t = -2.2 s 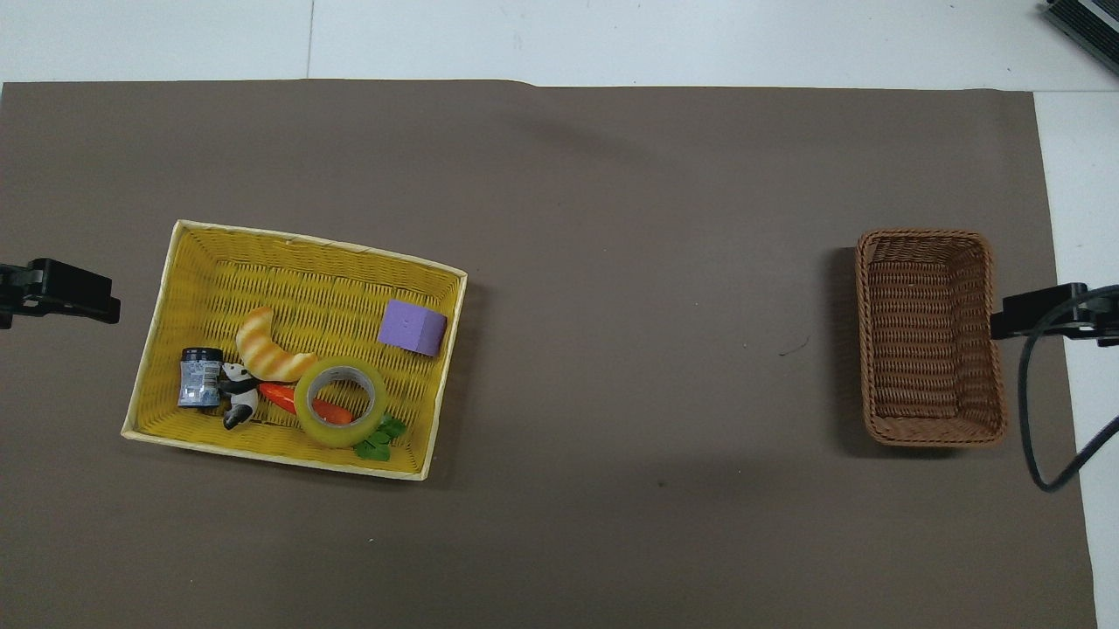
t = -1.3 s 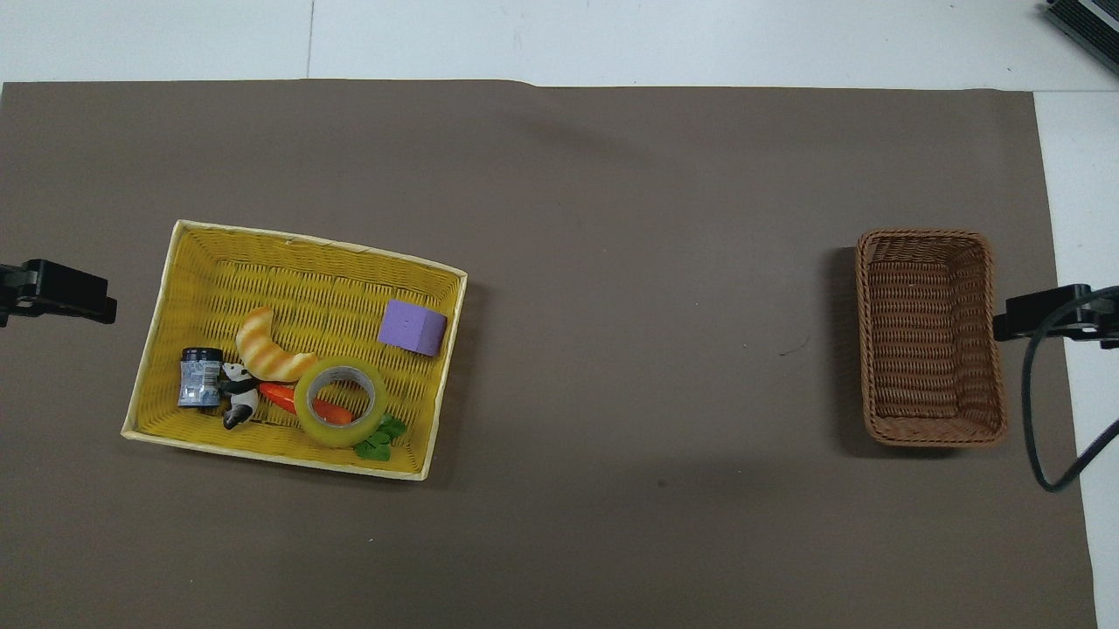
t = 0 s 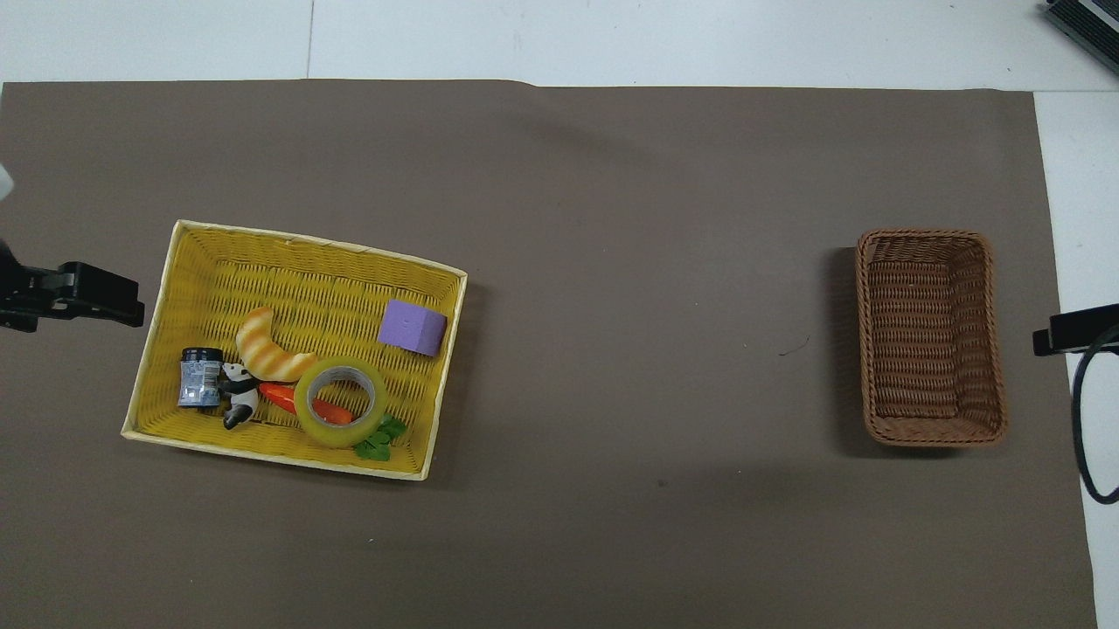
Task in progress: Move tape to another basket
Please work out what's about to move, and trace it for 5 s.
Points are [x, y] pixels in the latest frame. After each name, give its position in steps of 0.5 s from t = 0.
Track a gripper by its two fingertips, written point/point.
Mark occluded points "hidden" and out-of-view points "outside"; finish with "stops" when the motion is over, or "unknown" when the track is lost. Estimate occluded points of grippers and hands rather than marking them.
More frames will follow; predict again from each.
yellow tape roll: [341, 402] [341, 402] [341, 402] [341, 402] [338, 409] [326, 396] [313, 370] [387, 355] [505, 379] [580, 384] [626, 378]
robot's left gripper: [133, 313]/[31, 319] [212, 330]/[118, 331] [273, 373]/[191, 372] [336, 403]/[264, 413] [322, 415]/[289, 422] [294, 400]/[277, 404] [282, 358]/[263, 363] [343, 350]/[322, 354] [471, 388]/[450, 391] [552, 394]/[530, 397] [594, 383]/[572, 386]
robot's right gripper: outside/[1042, 344] outside/[1040, 344] outside/[1035, 340] outside/[1035, 337] outside/[1032, 338] outside/[1031, 338] outside/[1031, 338] outside/[1031, 338] outside/[1027, 342] [987, 363]/[912, 359] [857, 385]/[793, 366]

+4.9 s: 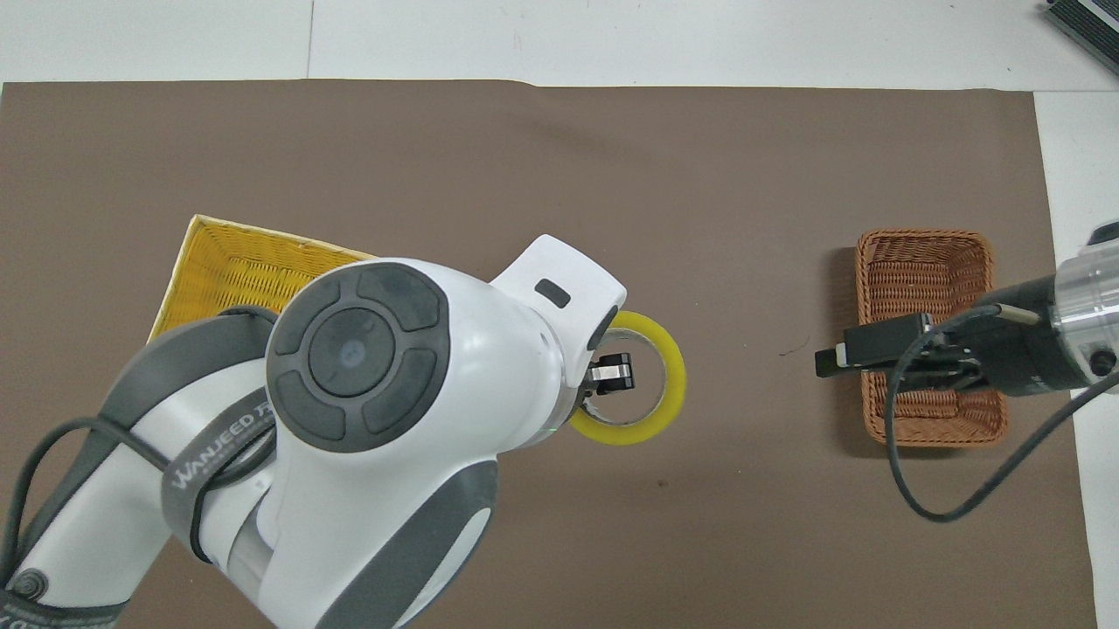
yellow tape roll: [621, 377] [638, 381] [675, 390] [682, 388] [685, 388] [689, 384] [692, 379] [708, 388] [944, 409] [958, 372] [955, 344]
robot's left gripper: [581, 381]/[559, 384] [617, 386]/[595, 388] [630, 387]/[608, 389] [639, 385]/[617, 386] [650, 373]/[614, 375] [684, 360]/[589, 369] [687, 366]/[590, 388] [625, 340]/[540, 386] [540, 348]/[452, 382] [390, 325]/[297, 342] [226, 310]/[130, 303]
robot's right gripper: [887, 381]/[821, 366] [792, 399]/[736, 368] [754, 397]/[702, 354] [755, 406]/[707, 376] [744, 408]/[719, 396] [738, 410]/[722, 402] [746, 409]/[731, 400] [826, 419]/[812, 412] [1002, 421]/[987, 420] [1023, 339]/[1008, 345] [1006, 318]/[994, 328]

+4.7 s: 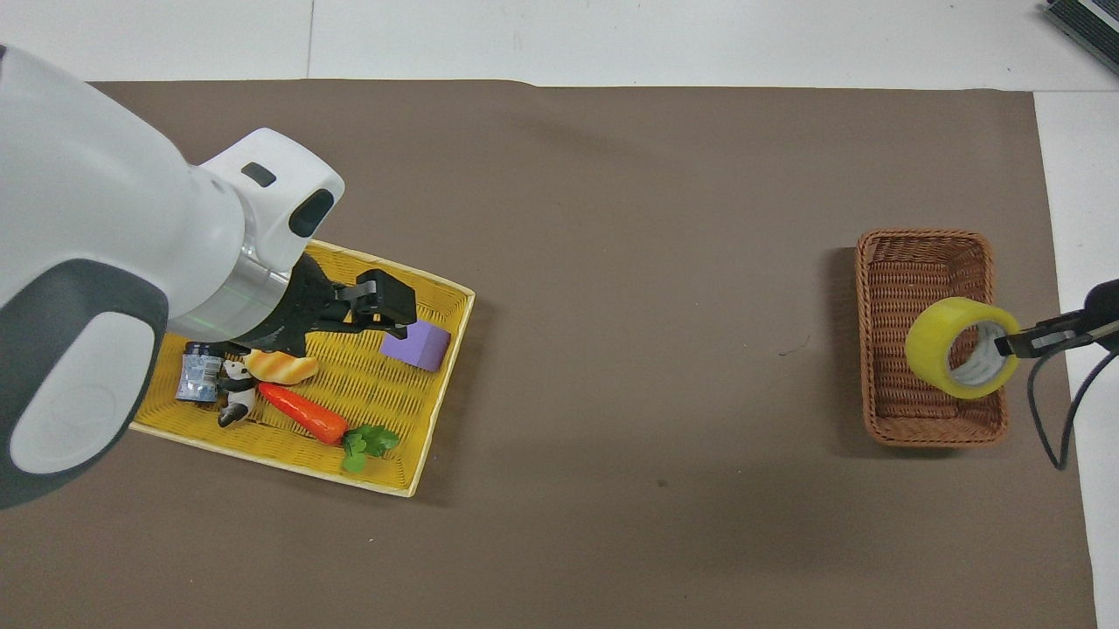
yellow tape roll: [962, 348] [949, 341] [944, 344] [935, 341] [927, 335] [927, 335] hidden hidden [927, 335] stops
robot's left gripper: [317, 318]/[223, 326] [185, 310]/[91, 296] [76, 295]/outside [73, 321]/outside [79, 323]/outside [90, 321]/outside stops
robot's right gripper: [1027, 328]/[1012, 335] [1000, 314]/[989, 326] [987, 317]/[977, 329] [986, 316]/[973, 334] [1004, 297]/[966, 346] [1001, 292]/[959, 340] [923, 320]/[860, 349] [940, 280]/[858, 292] [1003, 291]/[905, 289] [1041, 335]/[931, 324] [1097, 354]/[988, 345]

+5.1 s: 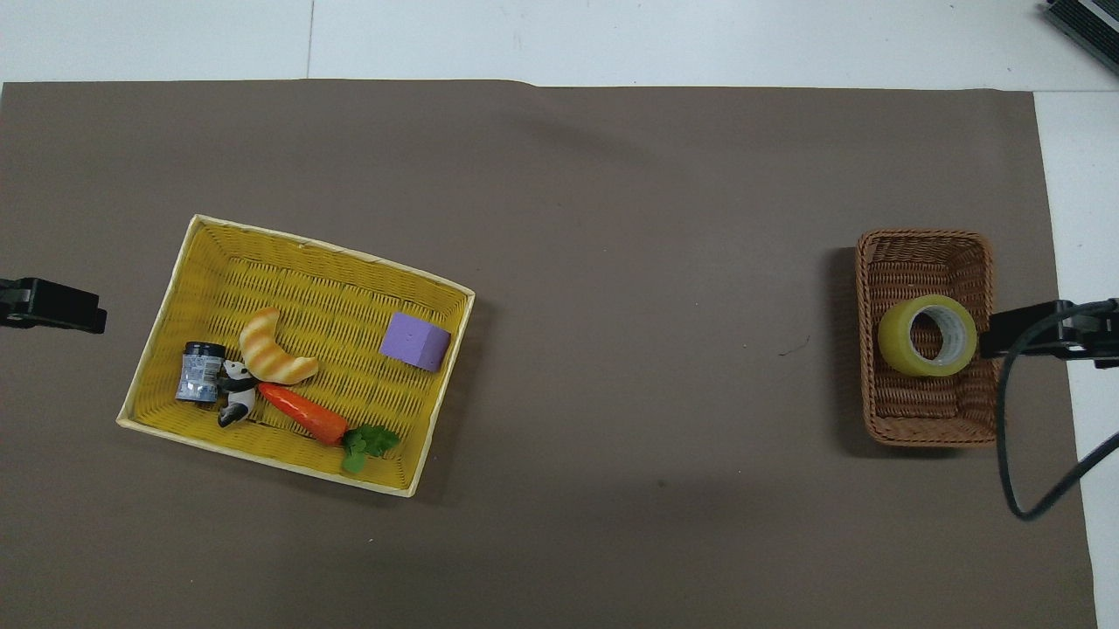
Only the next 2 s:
robot's right gripper: [1096, 354]/[988, 345] outside/[1033, 342] outside/[1022, 332] outside/[1022, 316] outside/[1019, 317]

